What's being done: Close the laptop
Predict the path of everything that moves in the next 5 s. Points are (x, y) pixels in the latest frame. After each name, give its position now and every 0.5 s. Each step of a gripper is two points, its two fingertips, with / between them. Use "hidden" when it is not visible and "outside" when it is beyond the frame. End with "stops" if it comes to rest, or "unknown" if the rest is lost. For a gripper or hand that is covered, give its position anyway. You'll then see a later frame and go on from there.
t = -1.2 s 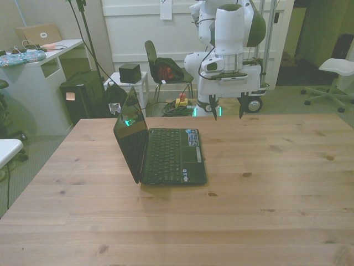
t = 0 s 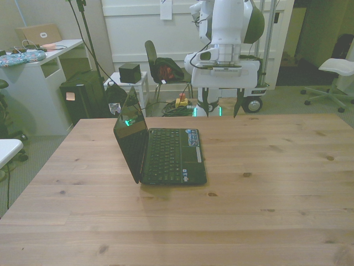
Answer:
robot gripper: (208, 117)/(234, 118) (198, 89)/(228, 91) (159, 59)/(184, 61) (109, 64)/(123, 66) (101, 76)/(111, 80) (94, 88)/(99, 93) (88, 99)/(89, 105) (87, 104)/(88, 110) (92, 110)/(93, 116) (103, 116)/(102, 119) (109, 119)/(107, 121)

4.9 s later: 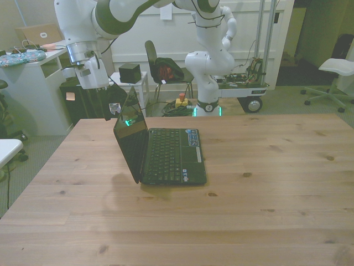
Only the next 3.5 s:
black laptop: (159, 146) (159, 146) (159, 146) (160, 146) (164, 147) (168, 148) (171, 150) (173, 153)
robot gripper: (109, 119)/(107, 121) (111, 119)/(109, 120) (112, 117)/(110, 119) (121, 117)/(119, 118) (134, 121)/(132, 122) (153, 125)/(152, 126) (168, 134)/(167, 135) (176, 141)/(174, 142)

